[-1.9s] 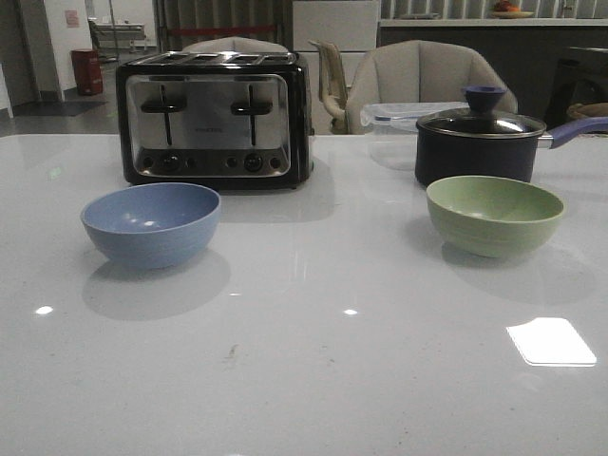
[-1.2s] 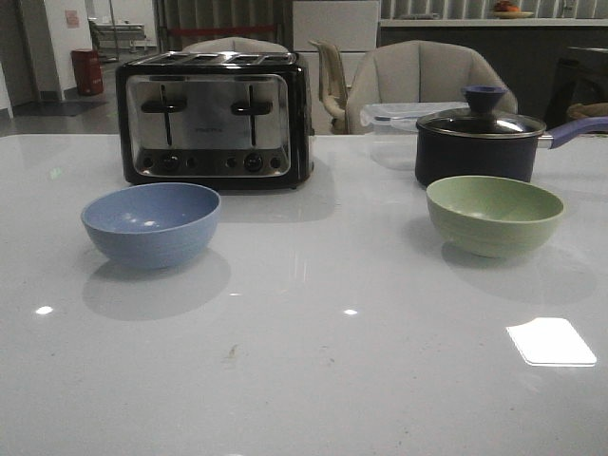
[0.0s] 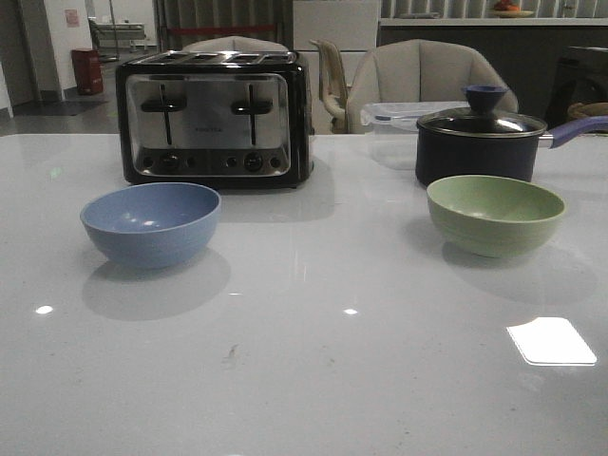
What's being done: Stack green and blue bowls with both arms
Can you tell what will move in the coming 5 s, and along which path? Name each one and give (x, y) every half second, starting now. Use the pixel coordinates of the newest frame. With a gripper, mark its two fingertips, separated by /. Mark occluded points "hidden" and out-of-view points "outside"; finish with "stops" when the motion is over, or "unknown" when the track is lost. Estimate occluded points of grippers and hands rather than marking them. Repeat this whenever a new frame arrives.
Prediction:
green bowl: (495, 216) (495, 216) (495, 216) (494, 214) (478, 204) (406, 196) (326, 256) (319, 288) stops
robot's left gripper: outside outside outside outside outside outside outside outside outside outside outside/(31, 134)
robot's right gripper: outside outside (540, 184)/(604, 193) (522, 214)/(557, 219) (533, 196)/(550, 198) (454, 178)/(470, 177) (369, 239)/(386, 237) (351, 265)/(389, 260) (412, 115)/(457, 111) outside outside

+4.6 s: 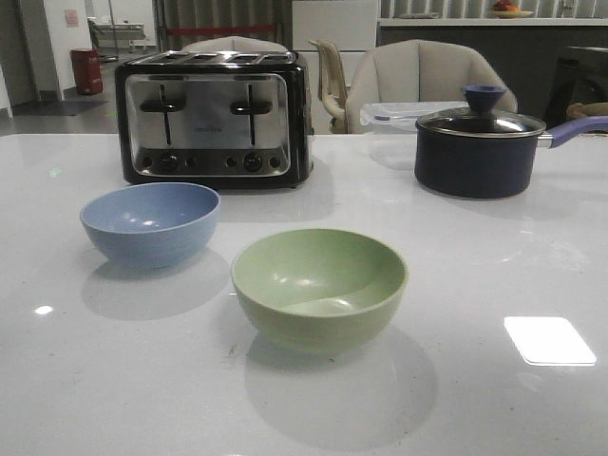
blue bowl: (151, 224) (151, 224) (162, 179) (173, 133) (184, 88) (289, 170) (318, 260) stops
robot's left gripper: outside outside/(45, 155) (71, 205)/(125, 212) (101, 226)/(115, 228) (136, 77)/(148, 79) (254, 142)/(265, 144) (271, 238)/(284, 241) (252, 156)/(305, 163) (133, 49)/(187, 54) outside outside

